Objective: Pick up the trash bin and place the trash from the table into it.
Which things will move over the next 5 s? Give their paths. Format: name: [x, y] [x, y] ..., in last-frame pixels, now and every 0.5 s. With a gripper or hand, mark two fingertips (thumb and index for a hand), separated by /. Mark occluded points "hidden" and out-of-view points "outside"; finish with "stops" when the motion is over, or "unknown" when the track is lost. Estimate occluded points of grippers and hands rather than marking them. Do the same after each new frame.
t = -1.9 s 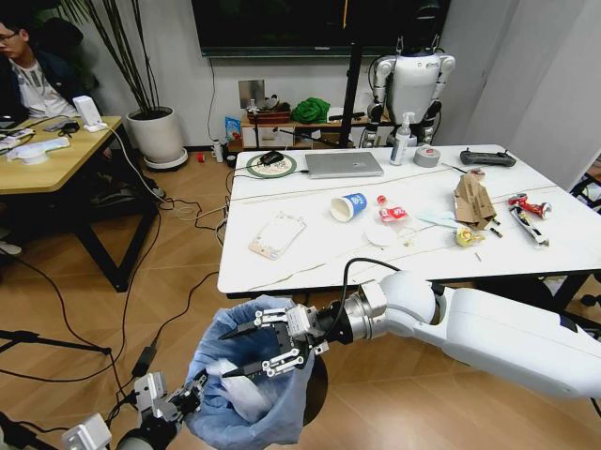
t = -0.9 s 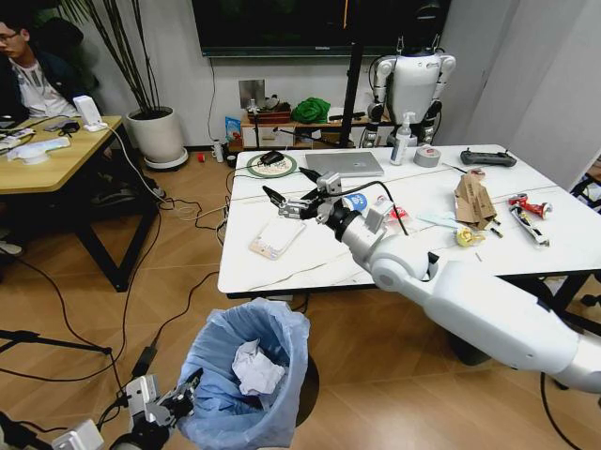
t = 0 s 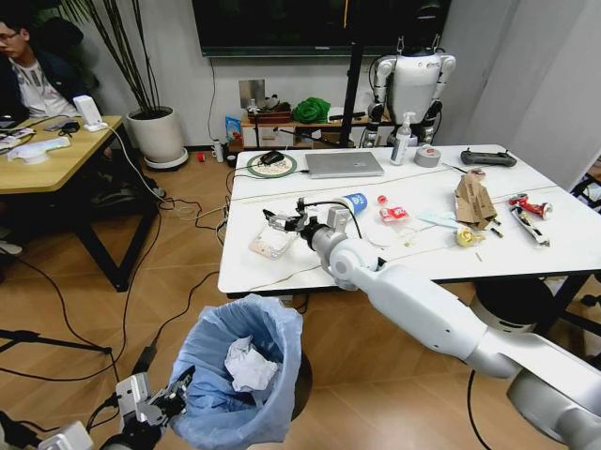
trash bin with blue liner: [240, 372] [238, 372] [237, 371] [236, 371] [236, 370] [237, 370] [238, 369] [243, 364] [248, 358] [244, 363] [240, 367]
crumpled white tissue: [251, 366] [248, 366] [247, 364] [246, 363] [246, 363] [247, 362] [248, 362] [253, 357] [257, 352] [254, 356] [250, 362]
white rectangular plastic tray: [277, 235] [277, 235] [277, 235] [277, 235] [276, 235] [274, 234] [272, 233] [258, 199] [240, 174] [203, 261] [217, 309]
robot's left gripper: [192, 370]/[192, 370] [189, 370]/[189, 370] [189, 369]/[189, 369] [188, 368]/[188, 368] [188, 367]/[188, 367] [187, 367]/[188, 367] [189, 367]/[190, 367] [196, 363]/[196, 362] [201, 357]/[201, 357] [196, 364]/[196, 364] [190, 368]/[190, 368]
robot's right gripper: [295, 209]/[268, 211] [300, 213]/[274, 214] [309, 215]/[283, 215] [306, 221]/[281, 221] [301, 222]/[283, 222] [292, 222]/[288, 222] [289, 221]/[288, 221] [289, 183]/[289, 184] [265, 159]/[265, 159] [222, 240]/[222, 240] [238, 281]/[238, 282]

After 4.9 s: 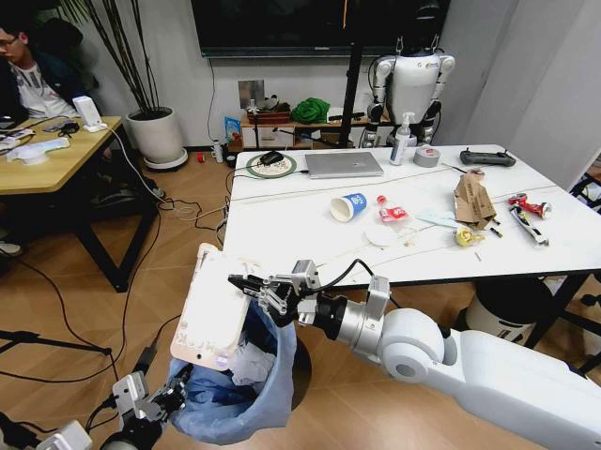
trash bin with blue liner: [240, 368] [240, 367] [240, 360] [240, 355] [240, 353] [240, 355] [242, 357] [244, 359] [245, 360] stops
white rectangular plastic tray: [216, 307] [220, 313] [219, 320] [221, 326] [231, 334] [247, 355] [248, 358] [249, 361] stops
robot's left gripper: [190, 368]/[190, 368] [189, 366]/[189, 366] [190, 362]/[190, 362] [191, 356]/[191, 356] [191, 357]/[192, 357] [191, 356]/[191, 356] [190, 360]/[190, 360] [193, 354]/[193, 354] [200, 353]/[200, 353] stops
robot's right gripper: [235, 280]/[234, 280] [239, 285]/[238, 287] [244, 280]/[230, 301] [252, 279]/[229, 317] [266, 276]/[246, 313] [291, 273]/[273, 308] [315, 225]/[293, 249] [379, 194]/[351, 200] [384, 218]/[358, 224] [382, 232]/[357, 239] [374, 235]/[362, 238]

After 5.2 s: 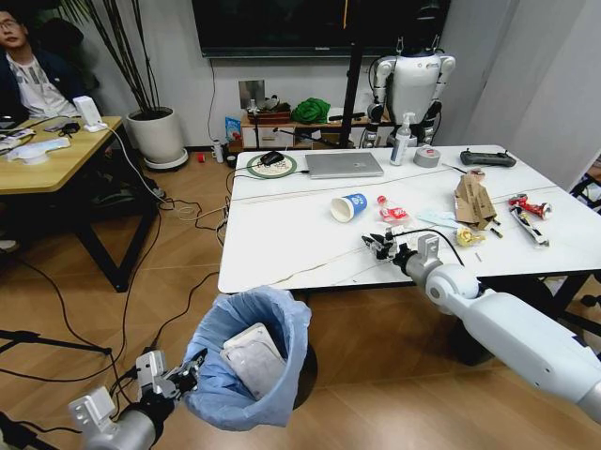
trash bin with blue liner: [250, 359] [255, 357] [256, 362] [267, 369] [279, 365] [284, 362] [283, 362] [281, 362] [280, 362] stops
white rectangular plastic tray: [254, 362] [260, 361] [262, 367] [272, 375] [284, 371] [290, 367] [290, 366] [289, 365] [287, 364] stops
round white cup lid: [380, 233] [377, 231] [352, 207] [333, 214] [313, 254] [289, 306] [281, 334] [276, 355] [270, 376] [266, 387] [266, 384]
robot's left gripper: [204, 352]/[204, 352] [211, 348]/[212, 348] [215, 346]/[215, 346] [228, 348]/[228, 348] [243, 335]/[243, 335] [247, 334]/[247, 334] [248, 337]/[248, 337] [245, 343]/[246, 343] [240, 341]/[240, 341] [236, 337]/[236, 337] [236, 336]/[237, 336]
robot's right gripper: [371, 238]/[365, 240] [369, 237]/[369, 237] [345, 214]/[345, 214] [314, 226]/[314, 226] [307, 256]/[307, 256] [282, 329]/[282, 329] [284, 342]/[283, 351] [293, 282]/[287, 313] [350, 192]/[319, 203] [366, 198]/[335, 204] [366, 202]/[336, 206]

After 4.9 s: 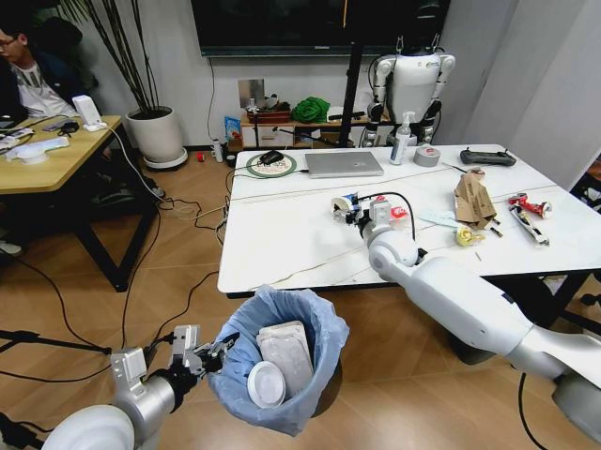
trash bin with blue liner: [277, 359] [277, 358] [277, 358] [277, 356] [279, 356] [279, 354] [280, 352] [279, 350] [278, 350] [277, 349] [274, 344]
white rectangular plastic tray: [285, 361] [285, 360] [285, 360] [285, 358] [286, 357] [287, 355] [288, 353] [288, 351] [287, 350] [286, 349] [284, 343]
round white cup lid: [266, 384] [267, 383] [267, 382] [266, 382] [268, 381] [269, 379] [270, 377] [271, 376] [274, 378] [276, 379] [273, 374]
blue and white paper cup: [348, 207] [348, 207] [345, 204] [337, 204] [319, 174] [304, 228] [288, 283] [281, 323] [287, 345] [293, 366] [290, 360]
robot's right gripper: [367, 201]/[338, 206] [358, 204]/[335, 208] [356, 208]/[347, 209] [351, 207]/[351, 207] [329, 178]/[329, 178] [286, 235]/[286, 236] [307, 295]/[307, 295] [304, 295]/[304, 302] [305, 267]/[301, 297] [363, 184]/[334, 202] [390, 186]/[360, 200]

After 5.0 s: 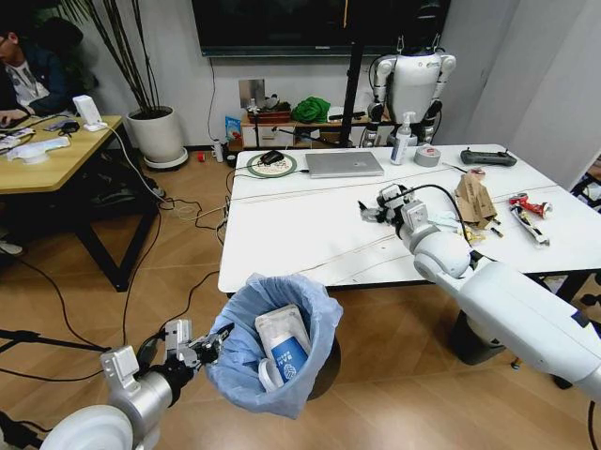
clear bottle with red label: [396, 219] [396, 219] [396, 219] [397, 219] [399, 218] [401, 216] [404, 214] [393, 206] [355, 189] [277, 196] [220, 244]
robot's right gripper: [390, 186]/[360, 200] [403, 203]/[377, 221] [408, 204]/[383, 223] [419, 206]/[395, 225] [428, 207]/[404, 227] [419, 209]/[402, 222] [414, 216]/[410, 219] [408, 217]/[408, 217] [366, 191]/[366, 191] [272, 205]/[272, 206] [230, 260]/[230, 260]

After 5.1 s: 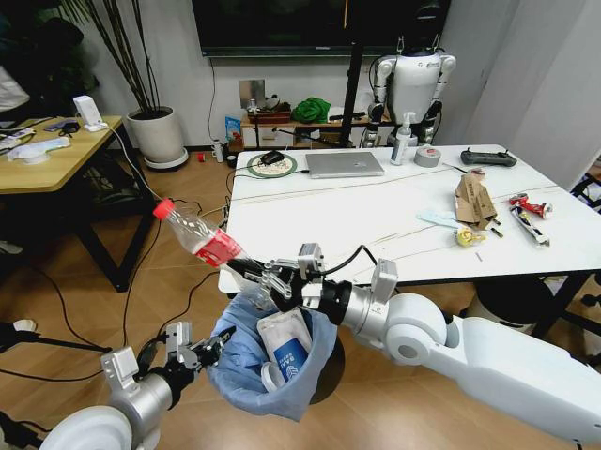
trash bin with blue liner: [275, 348] [275, 349] [272, 361] [264, 364] [261, 361] [262, 359] [269, 368] [269, 368] [268, 364] stops
white rectangular plastic tray: [285, 347] [285, 349] [283, 359] [275, 365] [272, 365] [273, 360] [278, 369] [278, 370] [277, 367] [279, 362] [278, 361]
round white cup lid: [275, 377] [275, 378] [271, 389] [263, 394] [261, 391] [262, 389] [267, 397] [267, 397] [266, 393] [269, 389] [268, 388]
blue and white paper cup: [291, 362] [291, 363] [288, 372] [280, 378] [279, 375] [279, 373] [285, 382] [284, 382] [283, 379] [285, 374] [284, 373]
clear bottle with red label: [221, 253] [238, 270] [238, 279] [234, 293] [230, 323] [233, 337] [243, 337] [255, 330] [266, 326] [273, 323] [281, 325]
human hand: outside outside outside outside outside outside [1, 64]/[1, 74] [39, 112]/[43, 118] [34, 116]/[37, 122] [23, 101]/[21, 109] [7, 113]/[7, 119]
robot's left gripper: [233, 330]/[233, 330] [232, 331]/[233, 331] [231, 338]/[231, 338] [220, 347]/[221, 347] [221, 342]/[221, 342] [222, 340]/[222, 340] [228, 347]/[228, 347] [228, 348]/[228, 348] [227, 342]/[228, 342] stops
robot's right gripper: [234, 265]/[234, 265] [251, 283]/[251, 283] [253, 290]/[253, 290] [246, 304]/[246, 304] [251, 300]/[244, 316] [260, 294]/[245, 331] [268, 290]/[253, 330] [280, 283]/[267, 324] [296, 285]/[284, 326] [308, 285]/[297, 328] [317, 287]/[306, 331]

